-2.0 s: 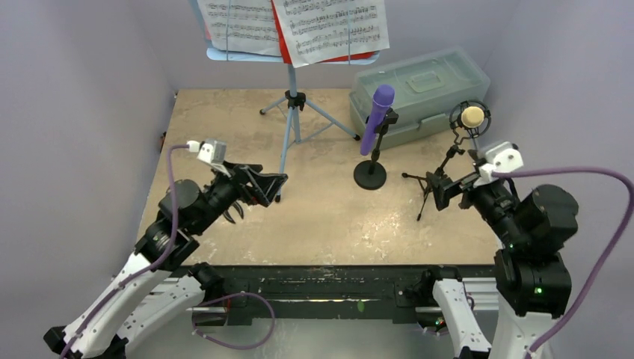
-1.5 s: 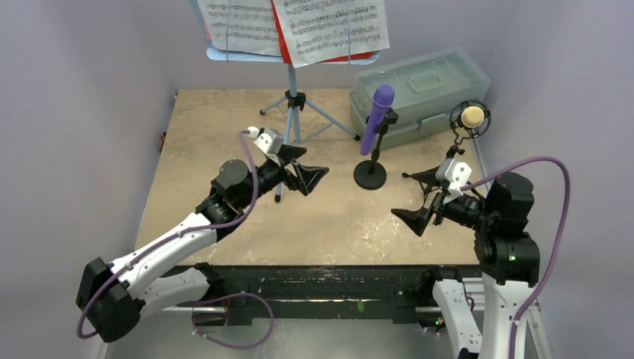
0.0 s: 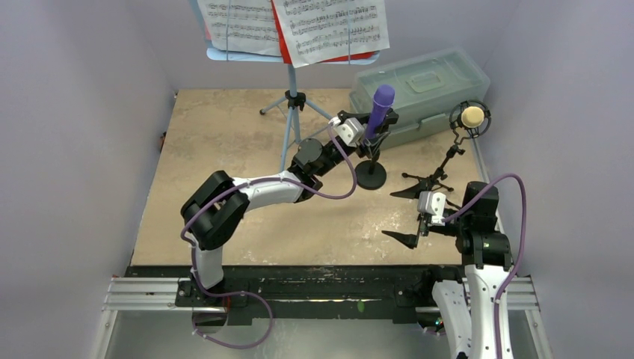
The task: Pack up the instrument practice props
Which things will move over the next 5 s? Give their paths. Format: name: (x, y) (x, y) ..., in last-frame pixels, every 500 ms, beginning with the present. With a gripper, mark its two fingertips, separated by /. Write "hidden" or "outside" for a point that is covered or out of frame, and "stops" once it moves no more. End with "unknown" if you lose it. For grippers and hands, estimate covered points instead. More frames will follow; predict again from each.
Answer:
purple microphone: (376, 118) (376, 121) (371, 135) (363, 158) (358, 168) (357, 173) (361, 173) (366, 170) (366, 161) (350, 165) (348, 165)
black round-base microphone stand: (375, 156) (368, 167) (360, 182) (352, 198) (351, 208) (354, 217) (355, 218) (358, 215) (359, 202) (354, 203) (353, 203)
robot's left gripper: (376, 115)/(390, 131) (378, 120)/(387, 129) (363, 142)/(370, 153) (362, 163)/(366, 176) (360, 170)/(363, 183) (360, 175)/(362, 188) (364, 176)/(367, 188) (367, 172)/(370, 185) (368, 161)/(372, 174) (352, 165)/(357, 178) (351, 165)/(355, 177)
robot's right gripper: (382, 229)/(390, 194) (382, 229)/(390, 193) (381, 227)/(390, 192) (381, 223)/(387, 190) (381, 218)/(382, 183) (377, 204)/(375, 171) (370, 204)/(367, 177) (370, 196)/(367, 166) (372, 188)/(370, 158) (371, 190)/(369, 162) (365, 190)/(360, 163)

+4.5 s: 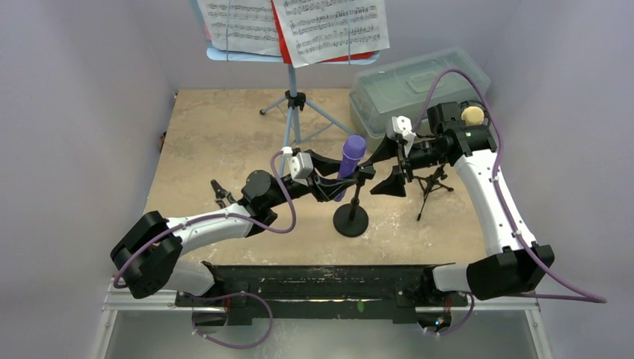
purple microphone: (349, 166) (348, 165) (346, 166) (345, 166) (347, 165) (347, 165) (346, 166) (340, 168) (327, 166) (316, 168) (308, 174)
robot's left gripper: (352, 165)/(356, 178) (351, 165)/(355, 177) (349, 166)/(354, 178) (348, 166)/(353, 180) (341, 157)/(353, 184) (347, 145)/(358, 169) (354, 155)/(358, 166) (345, 159)/(350, 170) (327, 158)/(333, 169) (319, 159)/(326, 169) (311, 167)/(318, 175)
robot's right gripper: (370, 190)/(368, 162) (364, 189)/(360, 163) (363, 186)/(360, 163) (361, 183)/(358, 165) (360, 180)/(358, 166) (360, 179)/(358, 165) (361, 180)/(359, 166) (359, 182)/(357, 169) (359, 180)/(358, 167) (361, 191)/(359, 162) (366, 206)/(364, 175)

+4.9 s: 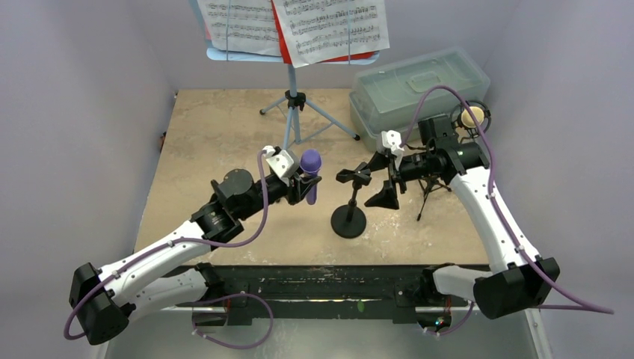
purple microphone: (311, 174) (289, 176) (275, 181) (266, 177) (254, 166) (244, 157) (242, 141) (241, 130) (248, 122) stops
robot's left gripper: (313, 167)/(320, 175) (288, 166)/(297, 170) (269, 171)/(279, 172) (261, 170)/(271, 170) (248, 157)/(257, 155) (232, 150)/(240, 146) (234, 139)/(240, 133) (228, 131)/(237, 117) (216, 148)/(234, 131) (234, 146)/(254, 141) (248, 140)/(269, 149)
robot's right gripper: (365, 203)/(363, 172) (371, 215)/(372, 185) (373, 217)/(377, 189) (375, 211)/(384, 183) (378, 207)/(389, 179) (380, 205)/(392, 178) (380, 205)/(392, 178) (380, 205)/(392, 178) (381, 205)/(393, 178) (382, 209)/(392, 182) (384, 215)/(392, 186)

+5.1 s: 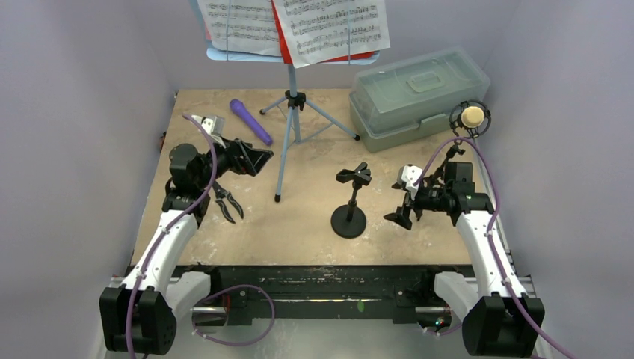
robot's left gripper: (251, 145)/(271, 152) (267, 151)/(283, 163) (299, 171)/(313, 196) (331, 204)/(344, 234) (337, 193)/(353, 218) (344, 190)/(356, 207) (353, 189)/(360, 199) (356, 190)/(360, 197) stops
robot's right gripper: (384, 216)/(392, 187) (384, 220)/(390, 191) (384, 226)/(388, 195) (385, 231)/(387, 199) stops

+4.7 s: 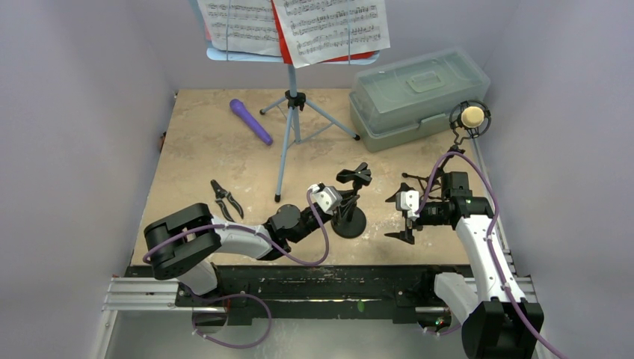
black round-base microphone stand: (352, 203) (354, 203) (360, 204) (369, 206) (374, 203) (374, 195) (374, 196) (373, 204) stops
robot's left gripper: (358, 192)/(360, 194) (356, 189)/(358, 191) (359, 184)/(361, 186) (371, 191)/(373, 193) (374, 187)/(376, 189) (374, 175)/(376, 177) (344, 177)/(362, 196) (344, 192)/(359, 222) (367, 197)/(377, 226) (375, 207)/(380, 225) (377, 205)/(382, 223)
robot's right gripper: (384, 234)/(385, 201) (383, 236)/(384, 204) (381, 239)/(380, 207) (376, 237)/(374, 208) (372, 225)/(372, 201) (370, 216)/(370, 206) (370, 216)/(370, 211) (372, 223)/(371, 218) stops

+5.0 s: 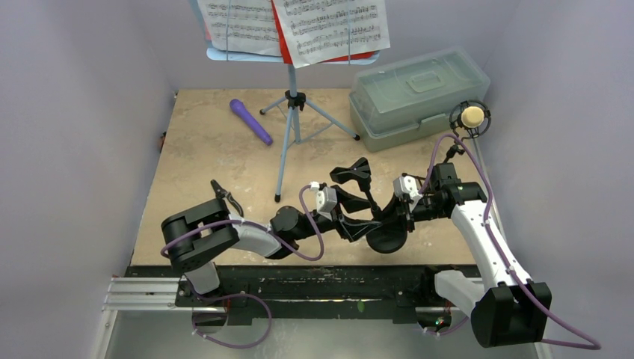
black round-base microphone stand: (374, 208) (374, 207) (370, 197) (369, 191) (369, 199) (369, 207) (369, 209) (369, 209) (369, 207) (370, 200) (369, 199)
robot's left gripper: (377, 205)/(382, 222) (382, 210)/(383, 213) (373, 194)/(378, 198) (371, 185)/(377, 185) (349, 208)/(367, 234) (351, 198)/(367, 226) (366, 198)/(379, 223) (372, 203)/(379, 215) (376, 208)/(379, 212) (375, 196)/(381, 196) (356, 196)/(380, 195)
robot's right gripper: (372, 226)/(372, 221) (372, 226)/(372, 221) (371, 214)/(371, 209) (371, 204)/(372, 200) (371, 215)/(372, 210) (371, 223)/(370, 218) (371, 224)/(371, 219) (371, 224)/(371, 219) (371, 223)/(371, 218) (373, 214)/(373, 209) (371, 215)/(371, 210)

